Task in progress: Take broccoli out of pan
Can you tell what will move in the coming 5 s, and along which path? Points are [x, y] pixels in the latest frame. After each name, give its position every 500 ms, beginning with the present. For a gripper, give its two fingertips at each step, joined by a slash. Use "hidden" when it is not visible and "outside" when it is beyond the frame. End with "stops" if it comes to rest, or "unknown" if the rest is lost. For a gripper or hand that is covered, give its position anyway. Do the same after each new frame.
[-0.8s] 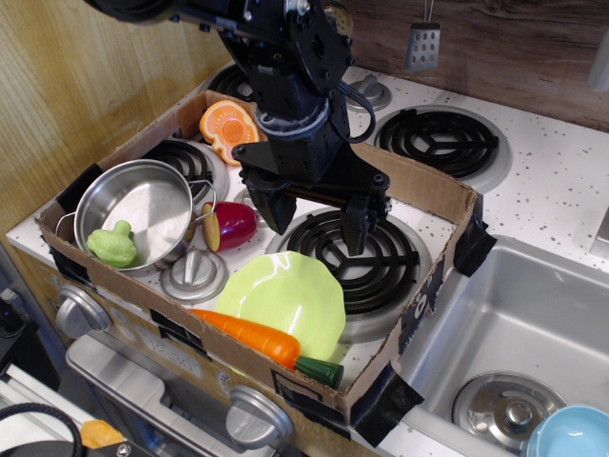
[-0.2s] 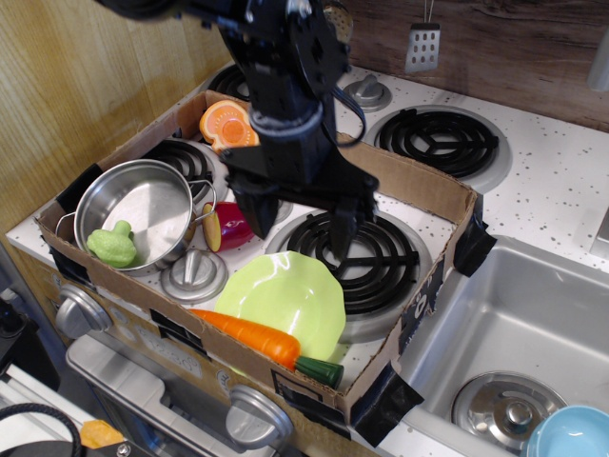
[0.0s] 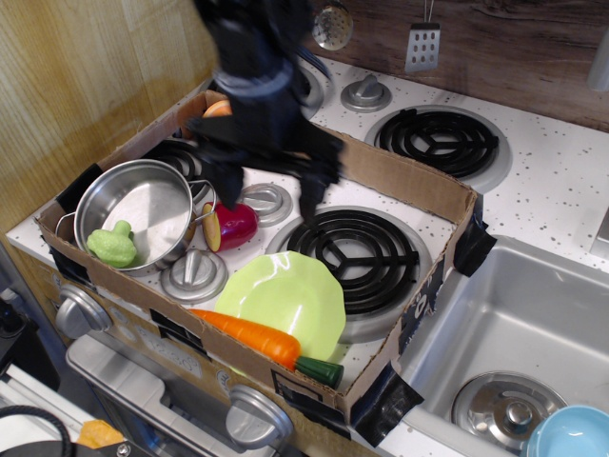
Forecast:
green toy broccoli: [113, 245] [113, 245] [113, 245] [113, 245] [113, 245] [112, 243] [111, 246] [114, 213] [119, 155] [216, 116] [284, 122]
black robot gripper: [229, 208]/[306, 224] [150, 182]/[218, 206] [98, 179]/[157, 209] [86, 211]/[135, 243] [92, 223]/[137, 254] [103, 226]/[149, 255] [115, 234]/[140, 250] [122, 205]/[138, 214] [126, 151]/[146, 158] [221, 112]/[241, 119] [282, 115]/[302, 121]

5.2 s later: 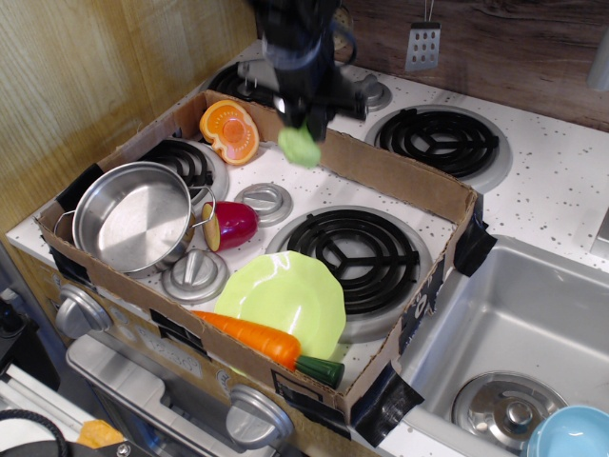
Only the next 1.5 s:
green toy broccoli: [300, 145] [311, 173] [320, 183] [332, 187]
black robot gripper: [296, 136]/[316, 142] [299, 159]/[325, 164] [291, 158]/[336, 168] [265, 143]/[325, 162]

